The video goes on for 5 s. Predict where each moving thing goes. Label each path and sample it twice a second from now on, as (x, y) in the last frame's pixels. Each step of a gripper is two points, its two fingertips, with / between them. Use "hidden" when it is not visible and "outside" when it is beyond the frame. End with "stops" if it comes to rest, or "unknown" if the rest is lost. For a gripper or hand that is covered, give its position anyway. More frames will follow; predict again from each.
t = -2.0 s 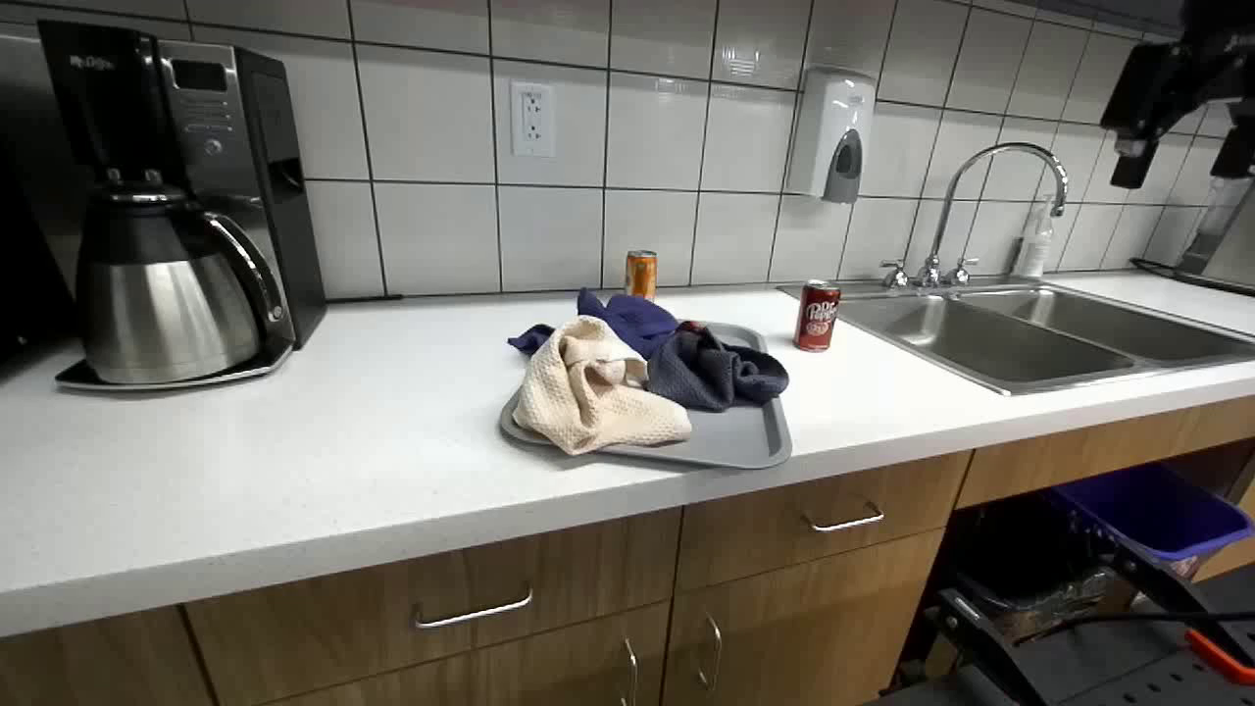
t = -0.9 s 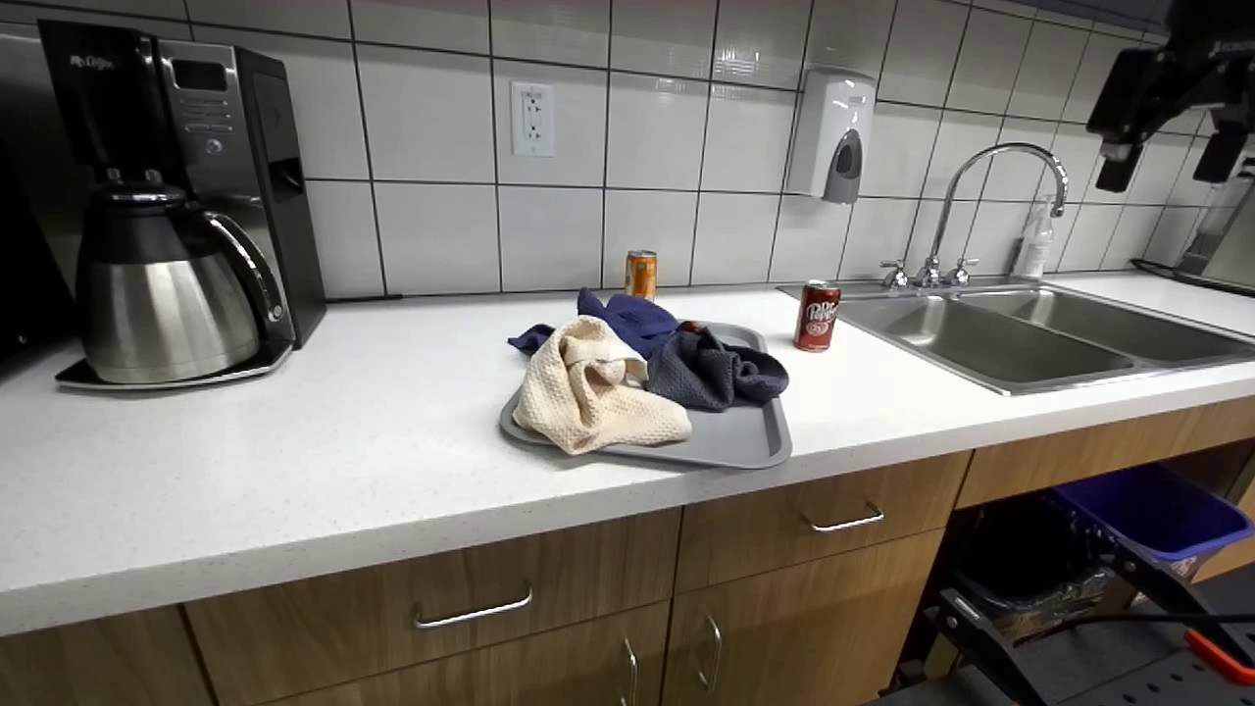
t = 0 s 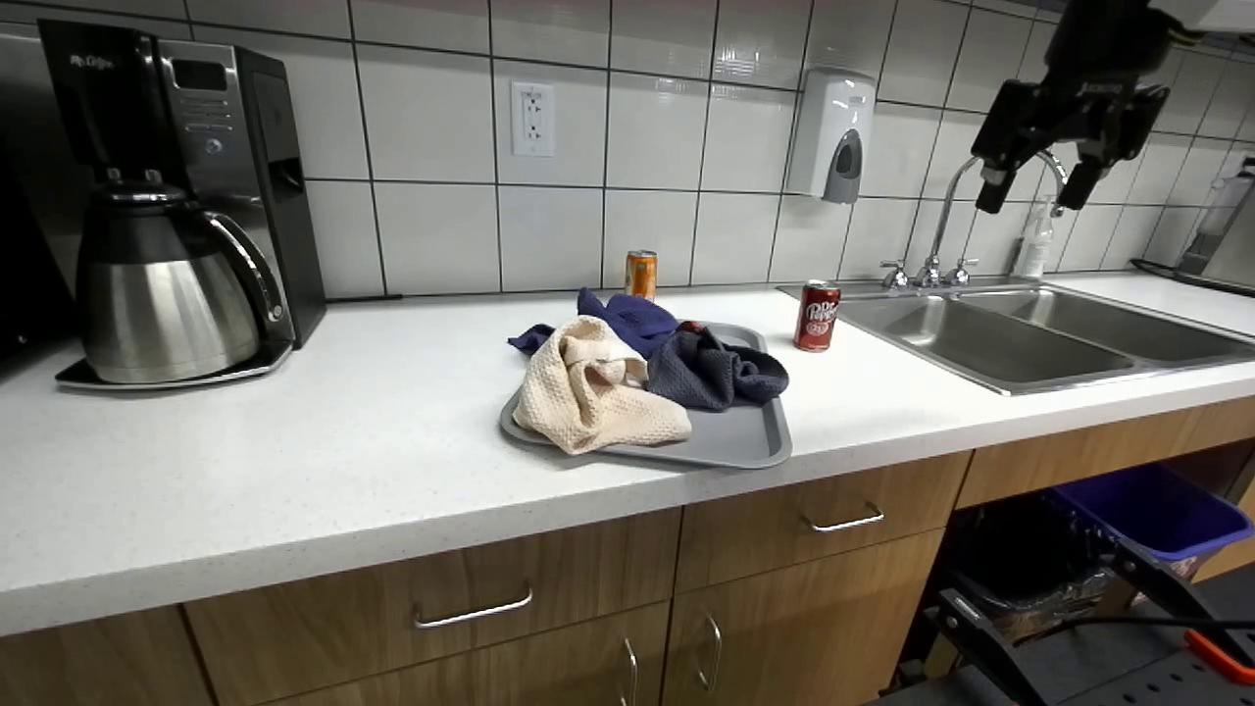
gripper: (1064, 204)/(992, 210) (990, 226)/(914, 232) (928, 248)/(848, 254) (870, 268)/(795, 271) (821, 284)/(751, 288) (782, 304)/(715, 310) (750, 328)/(686, 337) (741, 348)/(678, 358) (738, 365)/(677, 375) (723, 374)/(682, 380) (708, 373)/(698, 375)

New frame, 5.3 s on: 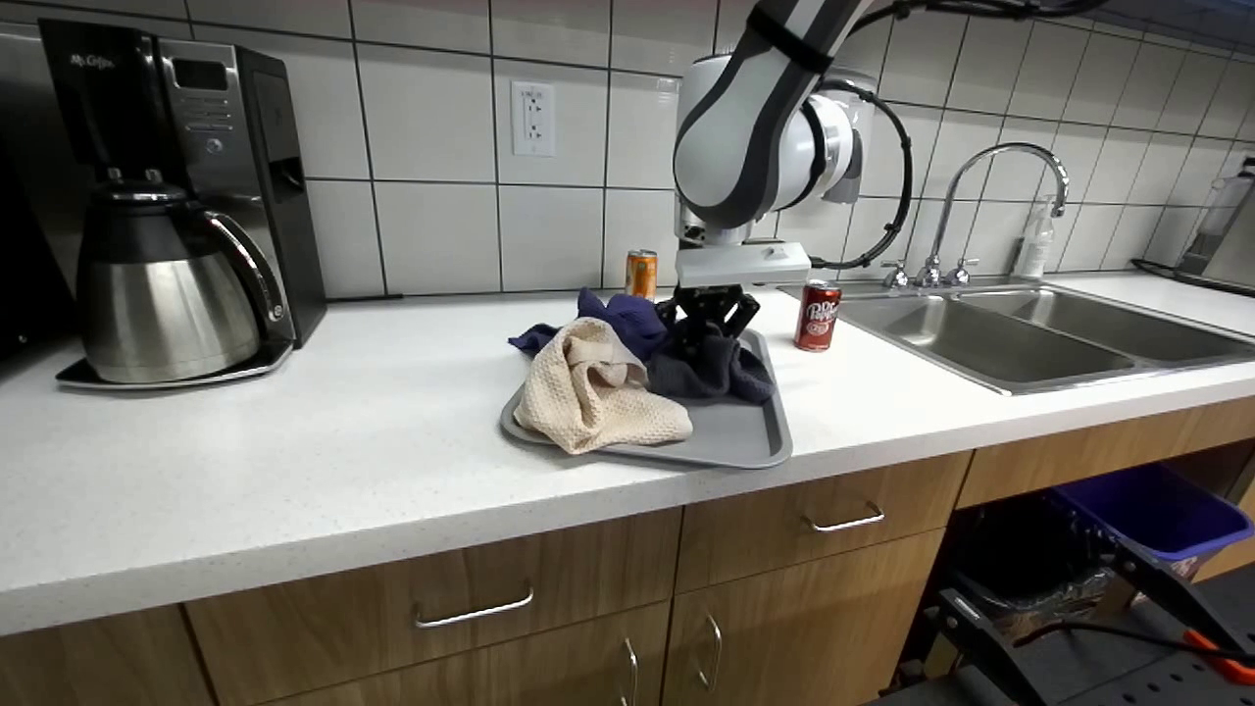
dark grey cloth: (708, 367) (714, 354) (745, 335) (784, 329) (821, 331) (856, 335) (874, 346) (875, 361) (872, 368) stops
gripper: (708, 368)/(699, 369) (717, 349)/(708, 351) (749, 332)/(739, 333) (789, 321)/(779, 322) (838, 320)/(827, 320) (872, 325)/(861, 325) (882, 340)/(871, 340) (884, 355)/(873, 355) (880, 367)/(869, 367) (890, 358)/(842, 359) (882, 335)/(815, 335)

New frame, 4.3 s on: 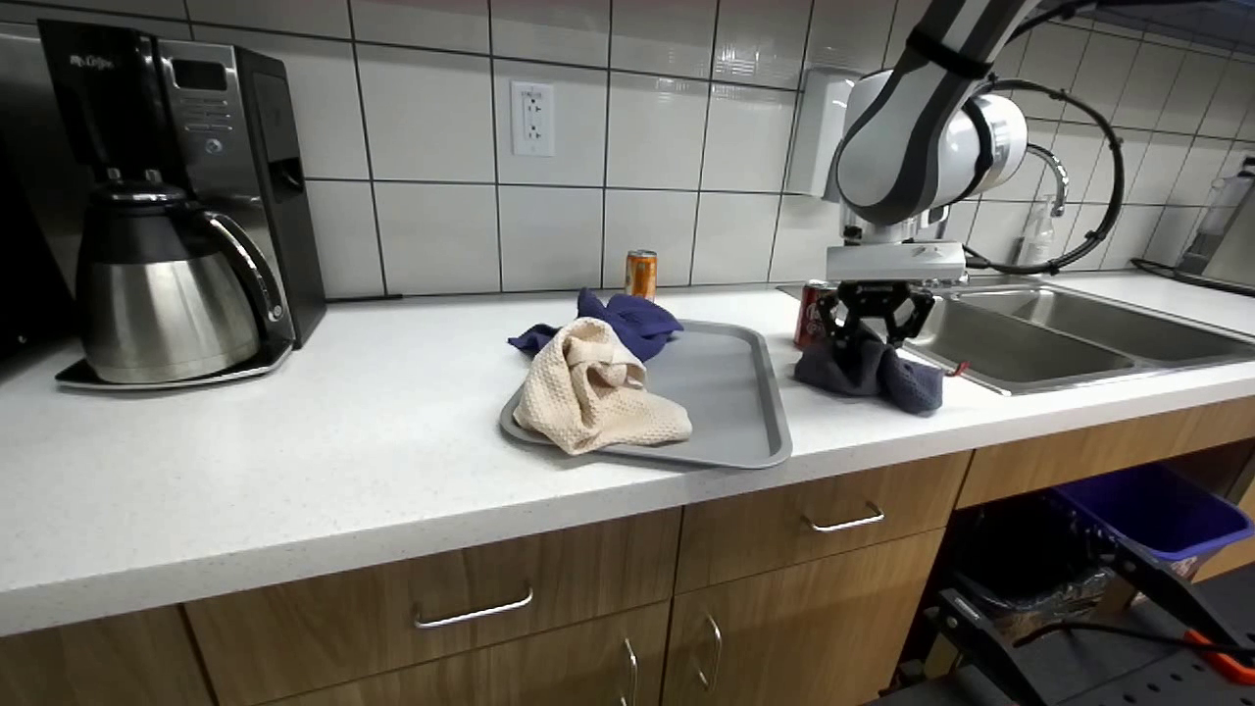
gripper: (887, 364)/(851, 364) (890, 343)/(822, 344) (862, 316)/(796, 316) (822, 300)/(757, 299) (773, 283)/(710, 280) (730, 277)/(668, 272) (693, 274)/(632, 271) (661, 285)/(601, 284) (638, 288)/(577, 290) stops

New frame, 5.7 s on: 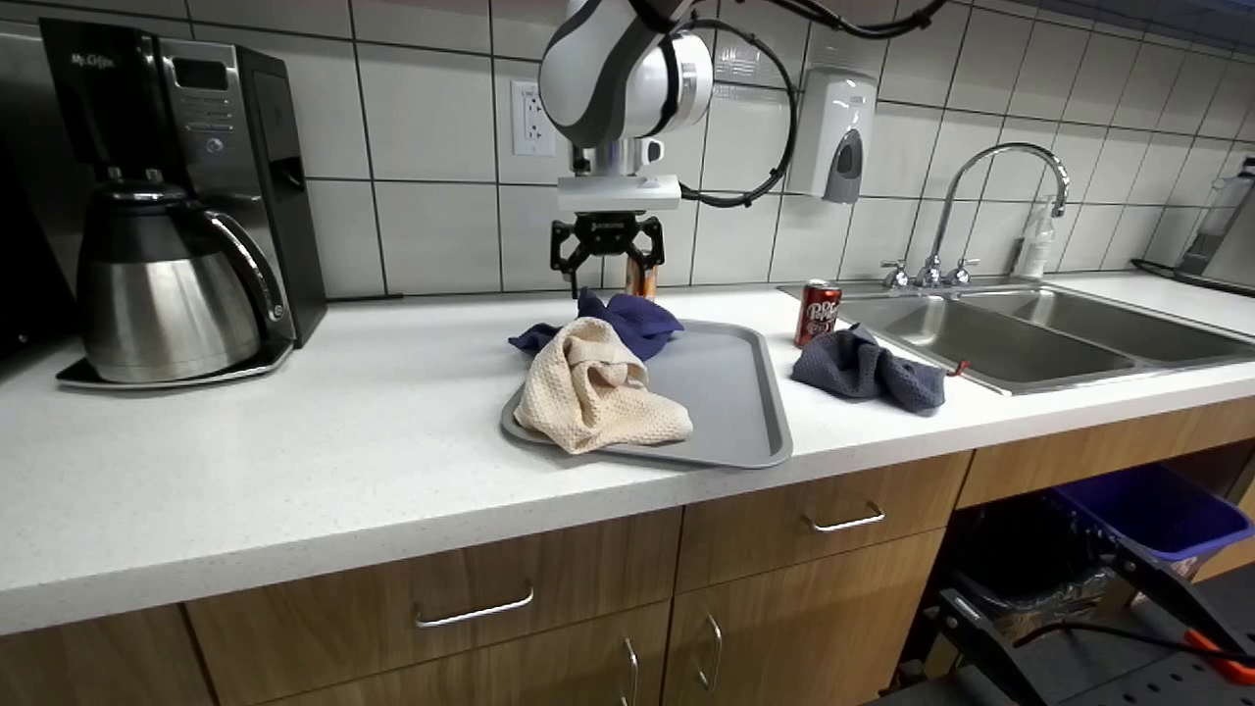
navy blue cloth: (606, 328) (607, 328) (607, 329) (609, 329) (612, 329) (617, 329) (627, 327) (639, 324) (659, 319) (678, 314) (701, 306)
gripper: (638, 293)/(578, 298) (651, 308)/(593, 315) (646, 315)/(589, 322) (644, 322)/(588, 329) (644, 331)/(597, 337) (626, 334)/(611, 336) (627, 333)/(621, 333) (644, 325)/(639, 326) (668, 314)/(663, 314) (689, 305)/(684, 305) (707, 295)/(702, 296)

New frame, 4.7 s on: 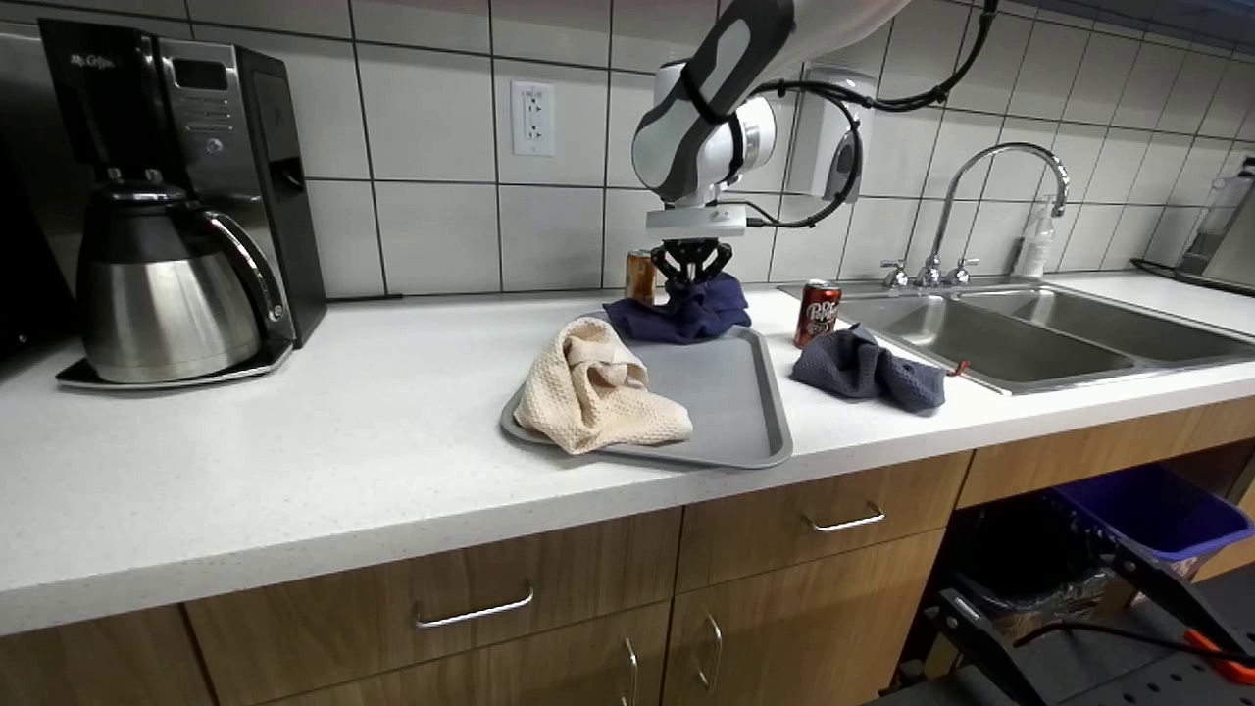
navy blue cloth: (684, 312) (709, 304) (731, 302) stops
gripper: (696, 302)/(691, 302) (713, 293)/(708, 293) (735, 290)/(730, 290) (748, 291)/(743, 291) (748, 296)/(741, 296) (754, 289)/(720, 288) (743, 284)/(696, 283) (722, 278)/(675, 276) (700, 274)/(650, 273) (690, 282)/(636, 283) (683, 295)/(625, 296)

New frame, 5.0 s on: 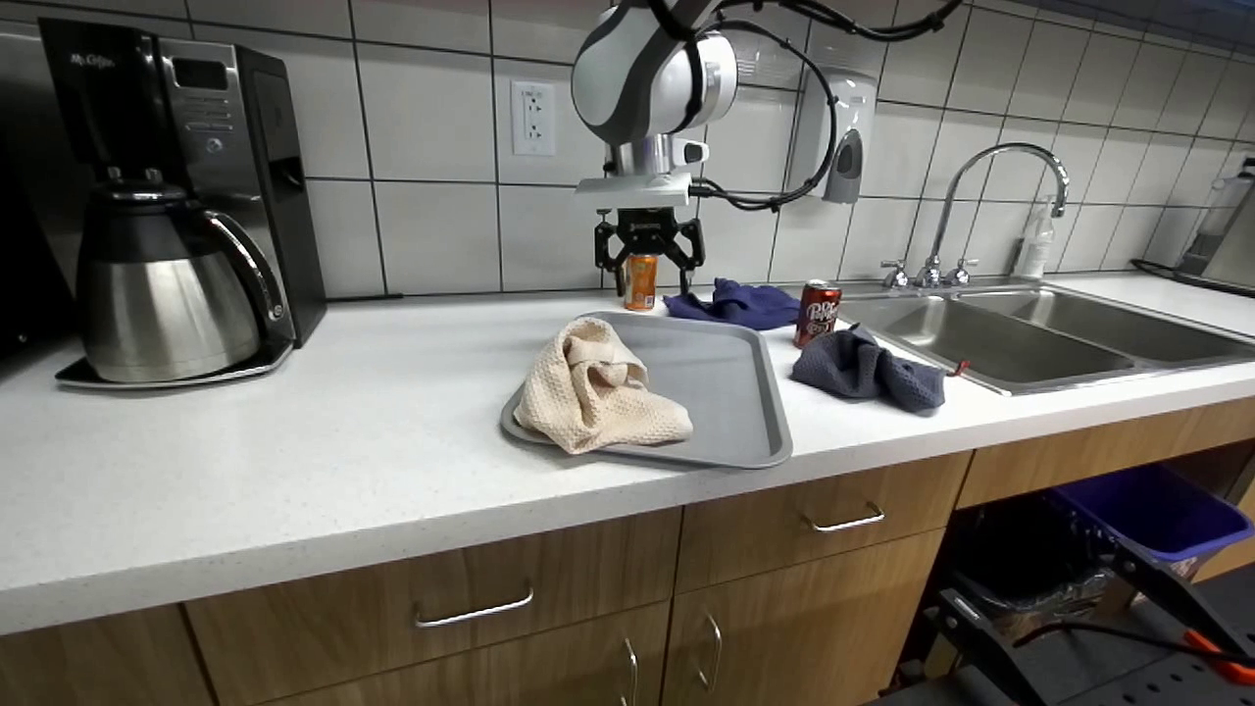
gripper: (683, 295)/(625, 296) (671, 301)/(608, 303) (671, 302)/(609, 304) (671, 303)/(609, 305) (652, 299)/(588, 301) (636, 301)/(572, 300) (623, 307)/(559, 308) (613, 313)/(548, 315) (602, 318)/(533, 321) (613, 325)/(542, 330) (617, 334)/(543, 342)

